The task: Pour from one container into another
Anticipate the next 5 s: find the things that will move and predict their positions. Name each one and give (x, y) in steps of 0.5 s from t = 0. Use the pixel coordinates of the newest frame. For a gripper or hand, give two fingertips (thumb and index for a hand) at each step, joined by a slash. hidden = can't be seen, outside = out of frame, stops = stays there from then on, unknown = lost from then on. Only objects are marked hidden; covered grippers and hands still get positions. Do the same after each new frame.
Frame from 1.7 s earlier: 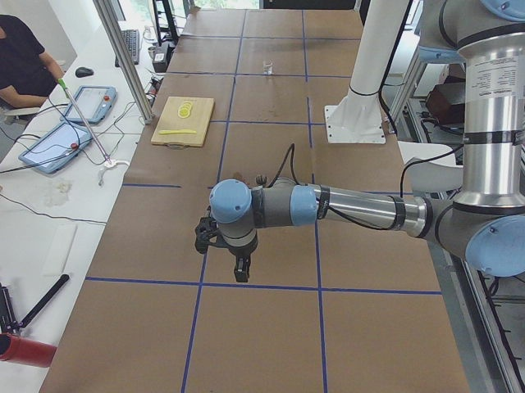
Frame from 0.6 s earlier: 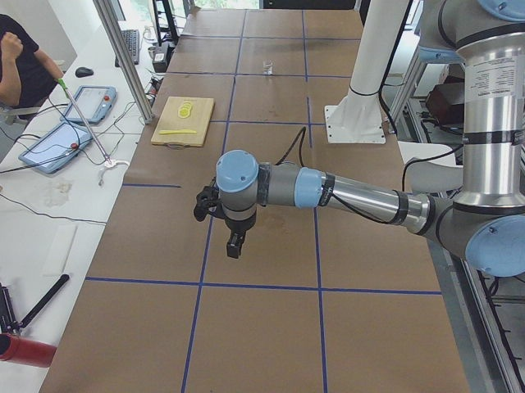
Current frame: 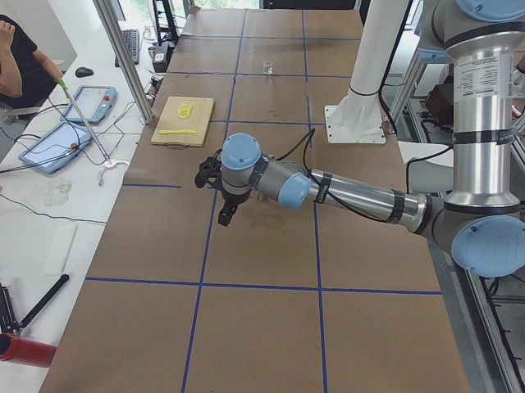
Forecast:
hand (person's right) on the left: (11, 26)/(5, 21) (9, 26)/(4, 21) (8, 26)/(3, 21) (26, 45)/(26, 46) (50, 70)/(57, 77) (55, 76)/(59, 79) (55, 77)/(58, 79) (54, 77)/(57, 79) (72, 71)/(79, 74) (83, 67)/(91, 71) (81, 68)/(90, 71)
hand (person's left) on the right: (59, 79)/(63, 81) (59, 79)/(63, 81) (59, 79)/(63, 81) (59, 78)/(63, 80) (59, 77)/(63, 79) (65, 69)/(71, 69) stops
robot's left gripper: (227, 221)/(240, 197) (238, 197)/(247, 175) (246, 191)/(254, 170) (253, 187)/(259, 168) (260, 186)/(265, 167) (262, 189)/(266, 171) (260, 193)/(264, 175) (259, 195)/(263, 178) (258, 195)/(261, 181) stops

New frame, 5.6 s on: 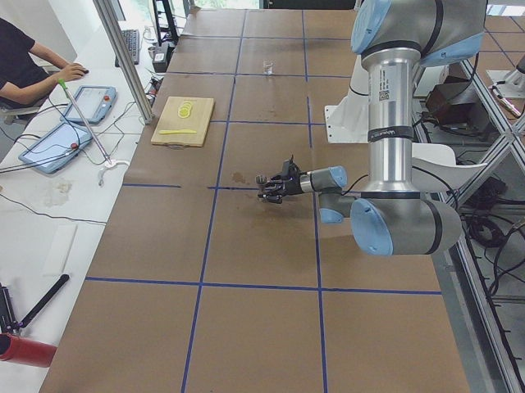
steel jigger: (262, 188) (261, 185) (260, 182) (259, 180) (259, 160) (259, 138) (257, 127) (255, 124) stops
robot's left gripper: (259, 196)/(261, 187) (259, 192)/(260, 188) (258, 191)/(259, 187) (257, 186)/(258, 182) (255, 163)/(256, 159) (255, 141)/(257, 137) (255, 128)/(256, 124) (252, 129)/(254, 126) stops
robot's right gripper: (270, 11)/(269, 8) (270, 11)/(269, 8) (270, 11)/(269, 8) (270, 11)/(269, 8) (269, 13)/(267, 10) (266, 27)/(263, 24) (267, 43)/(265, 39) (274, 57)/(271, 52) (277, 61)/(275, 55) (277, 61)/(276, 53) (279, 65)/(279, 57)

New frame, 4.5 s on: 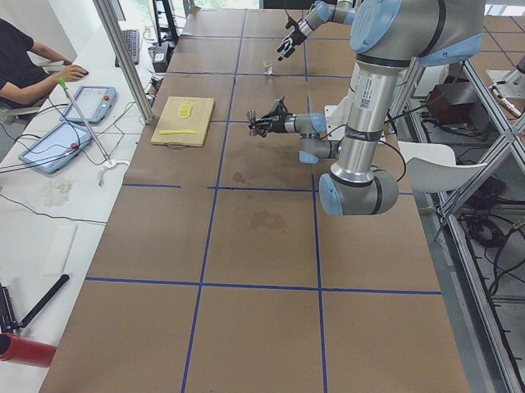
robot's right gripper: (277, 61)/(277, 53) (279, 65)/(279, 57) (277, 70)/(277, 62) (276, 71)/(276, 63) (272, 73)/(272, 64) (268, 75)/(269, 66) (266, 74)/(267, 65) stops

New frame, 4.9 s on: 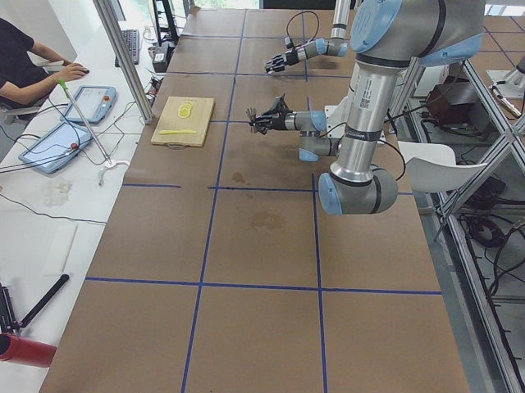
steel jigger: (252, 120) (254, 116) (258, 111) (266, 105) (274, 100) (280, 95) stops
small clear glass beaker: (268, 66) (269, 63) (270, 63) (273, 67) (275, 71) (277, 74) (278, 72) (279, 70) stops
robot's left gripper: (250, 124)/(252, 121) (251, 122)/(253, 119) (255, 117)/(257, 114) (256, 117)/(259, 114) (267, 109)/(270, 107) (280, 97)/(283, 95) (277, 98)/(280, 96) stops
robot's right gripper: (264, 71)/(264, 67) (264, 68)/(263, 63) (266, 67)/(264, 62) (268, 71)/(266, 67) (274, 76)/(270, 71) stops

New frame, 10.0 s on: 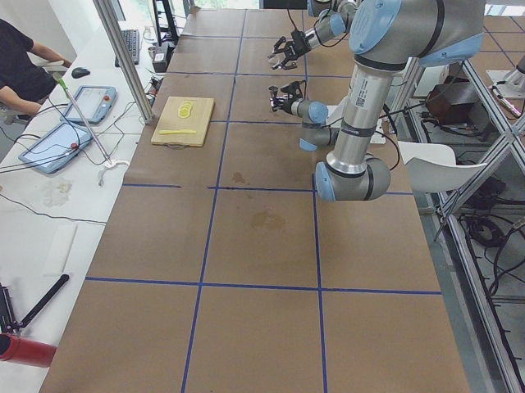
steel jigger: (273, 98) (268, 115) (263, 132) (259, 150) (260, 168) (260, 186) (261, 199) (263, 201) stops
robot's left gripper: (271, 102)/(275, 100) (263, 107)/(266, 105) (257, 129)/(259, 127) (255, 154)/(257, 152) (256, 178)/(258, 175) (256, 195)/(258, 191) (258, 203)/(259, 199) (260, 206)/(261, 202) stops

